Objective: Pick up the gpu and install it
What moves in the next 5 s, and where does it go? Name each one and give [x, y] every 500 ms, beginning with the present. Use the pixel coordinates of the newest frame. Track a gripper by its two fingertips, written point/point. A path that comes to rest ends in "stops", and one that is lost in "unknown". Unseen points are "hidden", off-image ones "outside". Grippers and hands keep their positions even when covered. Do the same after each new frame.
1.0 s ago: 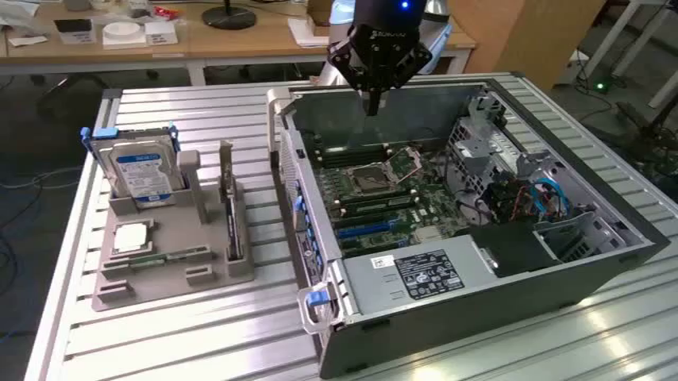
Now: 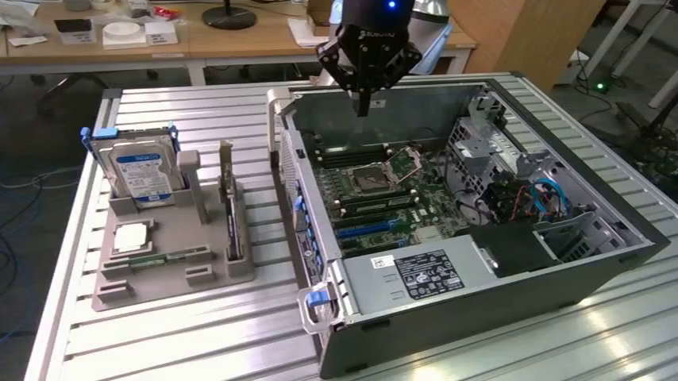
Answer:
gripper: [358, 113]/[358, 113] [346, 114]/[346, 114] [334, 115]/[334, 115] [323, 116]/[323, 116] [312, 117]/[312, 117] [301, 118]/[301, 118] [290, 119]/[290, 119] [280, 120]/[279, 120] [268, 121]/[268, 121] [257, 122]/[256, 122] [244, 123]/[244, 123]

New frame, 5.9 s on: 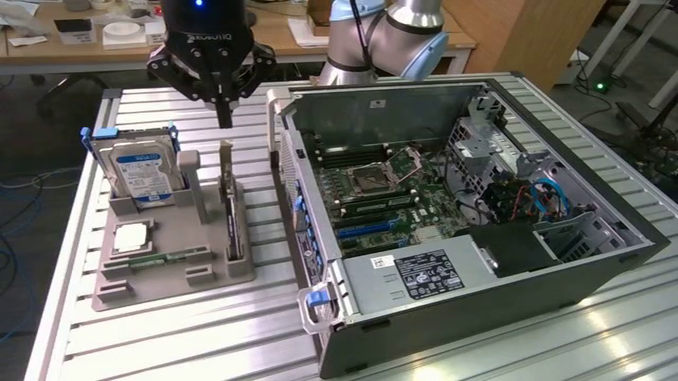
gripper: [226, 125]/[225, 125] [225, 125]/[225, 125] [225, 125]/[225, 125] [226, 125]/[223, 125] [236, 124]/[214, 126] [238, 126]/[211, 128] [233, 130]/[206, 132] [232, 132]/[205, 134] [233, 135]/[205, 137] [232, 138]/[205, 141] [232, 142]/[205, 145]

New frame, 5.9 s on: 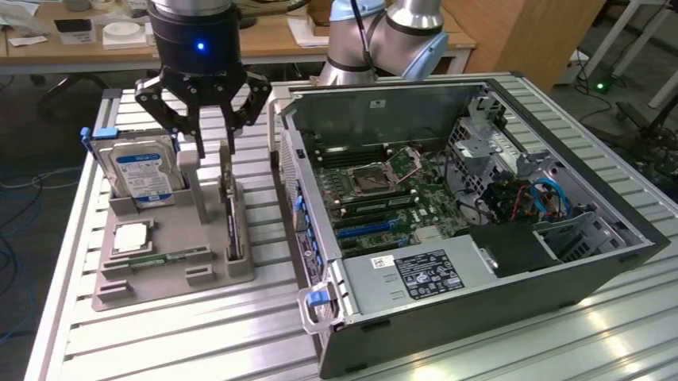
gripper: [230, 152]/[203, 155] [230, 156]/[203, 159] [231, 159]/[204, 163] [231, 162]/[205, 165] [232, 163]/[206, 167] [232, 165]/[206, 168] [232, 168]/[207, 171] [233, 171]/[208, 174] [234, 174]/[209, 177] [237, 177]/[207, 181] [242, 179]/[202, 185]

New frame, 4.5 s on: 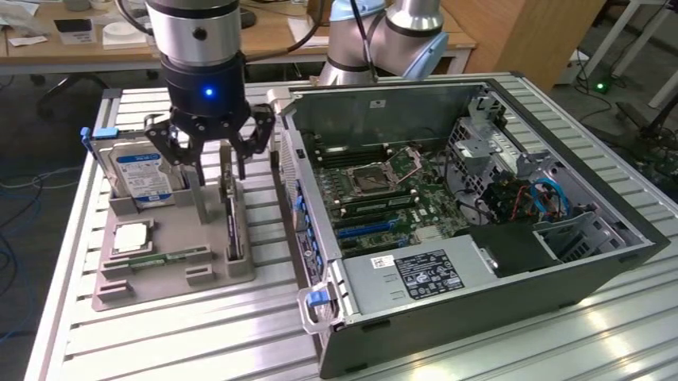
gripper: [237, 177]/[207, 181] [242, 179]/[202, 185] [243, 183]/[203, 188] [244, 185]/[205, 190] [245, 186]/[206, 192] [245, 188]/[207, 194] [246, 192]/[208, 197] [246, 195]/[209, 200] stops

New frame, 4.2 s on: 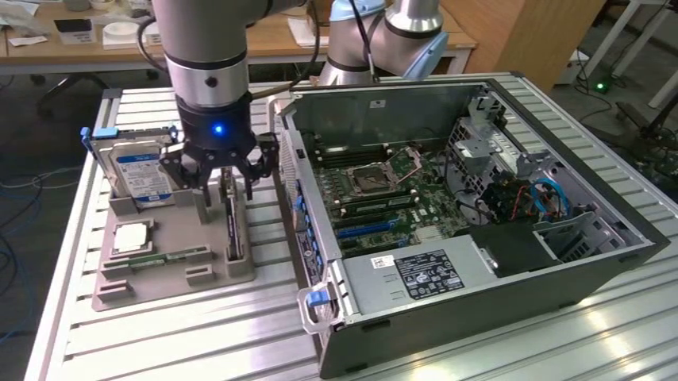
gripper: [247, 197]/[210, 202] [248, 197]/[211, 203] [248, 201]/[212, 206] [248, 204]/[212, 209] [249, 208]/[213, 213] [249, 212]/[214, 217] [249, 215]/[215, 220] stops

